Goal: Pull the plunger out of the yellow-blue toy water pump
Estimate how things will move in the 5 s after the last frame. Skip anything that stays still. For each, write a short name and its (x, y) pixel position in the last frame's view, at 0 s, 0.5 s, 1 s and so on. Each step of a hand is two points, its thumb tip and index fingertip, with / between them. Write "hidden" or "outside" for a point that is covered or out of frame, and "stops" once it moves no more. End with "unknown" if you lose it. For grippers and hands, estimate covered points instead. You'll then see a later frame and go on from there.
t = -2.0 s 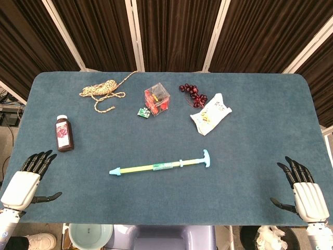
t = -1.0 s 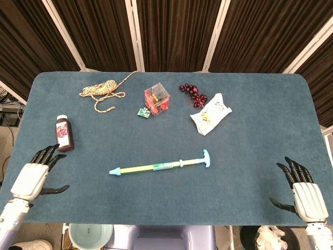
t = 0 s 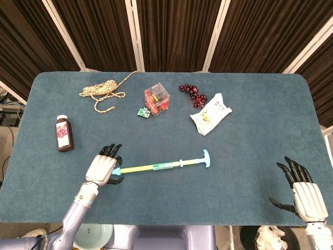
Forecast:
yellow-blue toy water pump: (163, 166) (163, 166) (163, 166) (164, 164) (174, 173) (182, 180) (186, 178) (187, 177) (188, 177) stops
left hand: (124, 178)/(121, 165) (127, 177)/(124, 166) (129, 178)/(125, 169) (131, 179)/(127, 171) (140, 183)/(137, 173) (147, 186)/(145, 176) (152, 183)/(149, 174) (154, 182)/(151, 173) (155, 181)/(152, 172) stops
right hand: (269, 198)/(277, 163) (269, 197)/(277, 163) (269, 197)/(278, 162) (270, 197)/(278, 162) (271, 196)/(278, 162) (263, 194)/(267, 176) (246, 189)/(251, 178) (235, 187)/(241, 177) (230, 186)/(235, 176) (225, 186)/(231, 175) (223, 184)/(227, 176)

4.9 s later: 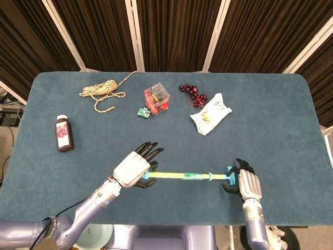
yellow-blue toy water pump: (189, 176) (190, 174) (190, 175) (191, 175) (192, 175) (193, 174) (195, 170) (201, 167) (204, 166) (206, 165) (210, 162)
left hand: (156, 180)/(153, 170) (157, 178)/(153, 169) (157, 180)/(155, 170) (158, 180)/(156, 170) (158, 180)/(155, 170) (158, 179)/(155, 169) (153, 180)/(151, 169) (146, 181)/(143, 171) (137, 182)/(134, 172) (130, 183)/(128, 172) (125, 182)/(123, 172)
right hand: (223, 184)/(227, 176) (222, 183)/(227, 178) (224, 179)/(227, 171) (223, 180)/(226, 173) (225, 181)/(227, 174) (227, 180)/(229, 173) (239, 170)/(241, 163) (261, 162)/(264, 154) (275, 160)/(278, 153) (282, 158)/(285, 150) (289, 158)/(293, 150)

